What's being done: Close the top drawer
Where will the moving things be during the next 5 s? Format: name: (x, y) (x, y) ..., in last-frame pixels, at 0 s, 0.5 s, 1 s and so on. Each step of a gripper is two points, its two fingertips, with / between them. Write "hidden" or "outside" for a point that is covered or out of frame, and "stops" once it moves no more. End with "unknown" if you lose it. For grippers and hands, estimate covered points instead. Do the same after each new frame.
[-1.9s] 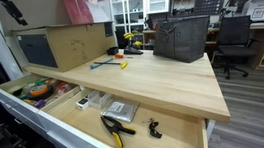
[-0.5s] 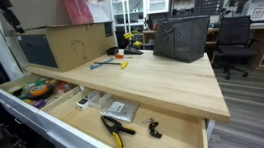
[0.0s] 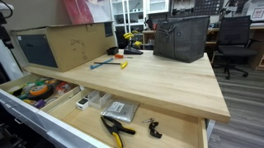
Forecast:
white-fronted wooden drawer with tape rolls: (36, 92) (36, 92) (36, 92) (36, 92) (36, 92) (36, 92) (36, 92) (37, 92) (46, 88) (55, 83) (64, 78)
gripper: (12, 48)/(9, 46) outside outside outside outside (1, 106)/(1, 106) (8, 110)/(8, 110) (20, 106)/(20, 106) (30, 102)/(30, 102) (45, 94)/(45, 94) (57, 87)/(57, 87)

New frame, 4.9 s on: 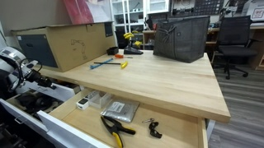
white-fronted wooden drawer with tape rolls: (63, 79) (68, 77) stops
gripper: (55, 89)/(55, 89) (61, 85)/(60, 85) (63, 84)/(63, 84) (60, 86)/(60, 86) (35, 93)/(35, 93) (21, 87)/(21, 87) (17, 76)/(17, 76) (29, 66)/(29, 66) (41, 62)/(41, 62) (47, 51)/(47, 51) (45, 41)/(44, 41)

